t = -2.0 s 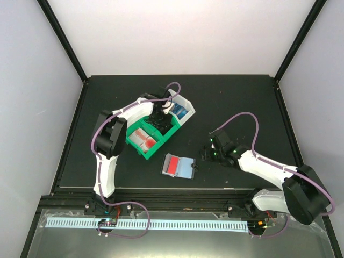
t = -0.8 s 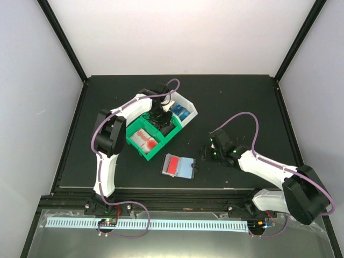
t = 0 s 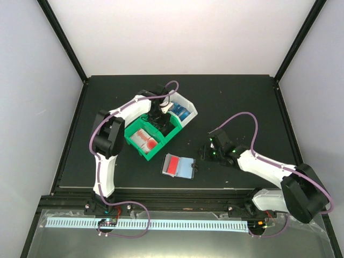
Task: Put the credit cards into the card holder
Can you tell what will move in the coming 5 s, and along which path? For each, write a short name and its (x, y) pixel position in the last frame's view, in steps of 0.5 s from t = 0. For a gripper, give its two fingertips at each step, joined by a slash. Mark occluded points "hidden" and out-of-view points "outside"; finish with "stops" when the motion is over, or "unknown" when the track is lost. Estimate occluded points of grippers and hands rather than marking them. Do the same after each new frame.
left gripper: (160, 127)/(166, 123) (161, 128)/(168, 124) (162, 128)/(168, 124) (163, 130)/(170, 125) (168, 133)/(174, 128) (170, 135)/(176, 130) stops

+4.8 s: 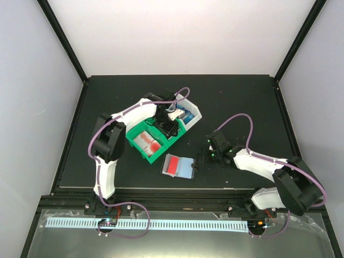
black credit card: (168, 128) (168, 128) (168, 128) (168, 128) (168, 128) (168, 128) (167, 127) (166, 121) (171, 143) (172, 154) (171, 159)
left gripper: (171, 136)/(177, 132) (172, 138)/(177, 133) (173, 139)/(178, 134) (172, 138)/(177, 133) (171, 136)/(176, 133) (170, 135)/(175, 132) (167, 131)/(170, 130) (163, 125)/(166, 124) (168, 147)/(171, 146) (170, 159)/(171, 157) (168, 164)/(169, 162)
right gripper: (199, 152)/(200, 160) (199, 152)/(200, 160) (199, 153)/(200, 160) (199, 153)/(200, 160) (199, 153)/(200, 160) (199, 153)/(200, 160) (199, 153)/(200, 160) (199, 150)/(200, 157) (197, 156)/(197, 164) (184, 158)/(183, 165) (168, 158)/(167, 163)

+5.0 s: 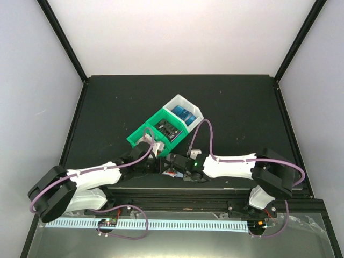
black credit card: (171, 160) (172, 161) (175, 163) (180, 166) (183, 168) (183, 169) (184, 170) stops
left gripper: (168, 164)/(169, 162) (171, 165)/(171, 163) (174, 166)/(174, 164) (178, 168)/(179, 166) (182, 170)/(182, 168) (183, 170)/(183, 168) (185, 173)/(186, 171) (186, 174)/(187, 172) (185, 174)/(186, 172) stops
right gripper: (167, 158)/(166, 163) (170, 160)/(168, 165) (173, 161)/(172, 168) (178, 164)/(177, 171) (183, 166)/(181, 173) (185, 167)/(183, 174) (187, 169)/(186, 175) stops

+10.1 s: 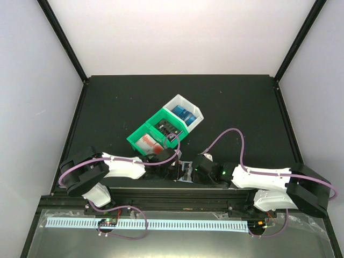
card holder with clear sleeves: (181, 171) (181, 171) (179, 171) (176, 171) (173, 171) (172, 171) (172, 171) (171, 172) (171, 172) (174, 172) (176, 172)
black credit card: (185, 171) (185, 171) (183, 171) (181, 171) (179, 171) (176, 171) (170, 168) hidden hidden hidden hidden
left gripper: (183, 175)/(183, 172) (182, 175)/(183, 172) (180, 174)/(180, 171) (173, 172)/(174, 169) (167, 171)/(168, 166) (162, 172)/(162, 168) (162, 173)/(162, 169) (160, 173)/(161, 169) (158, 172)/(158, 168) (162, 174)/(164, 168) (167, 176)/(169, 169)
right gripper: (191, 173)/(190, 177) (188, 171)/(188, 175) (184, 170)/(184, 173) (181, 169)/(181, 172) (181, 168)/(181, 172) (176, 170)/(176, 174) (165, 166)/(165, 170) (161, 165)/(161, 169) (166, 166)/(167, 169) (173, 166)/(174, 170) (178, 164)/(179, 169)

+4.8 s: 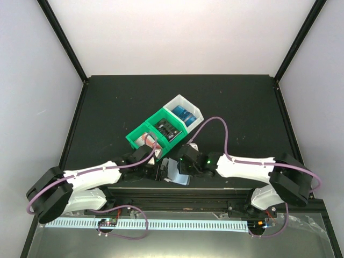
card holder with clear sleeves: (175, 172) (178, 172) (181, 172) stops
left gripper: (165, 175)/(167, 168) (170, 176)/(172, 170) (174, 177)/(176, 171) (174, 176)/(176, 171) (168, 174)/(169, 169) (163, 172)/(163, 167) (162, 172)/(162, 167) (161, 172)/(161, 166) (163, 172)/(163, 166) (165, 173)/(165, 167) (167, 173)/(167, 169)
right gripper: (177, 165)/(178, 170) (179, 163)/(180, 168) (185, 163)/(186, 169) (186, 163)/(187, 171) (175, 164)/(178, 174) (165, 165)/(170, 175) (163, 164)/(168, 174) (161, 163)/(167, 173) (168, 164)/(173, 174) (171, 165)/(175, 175) (171, 166)/(175, 176)

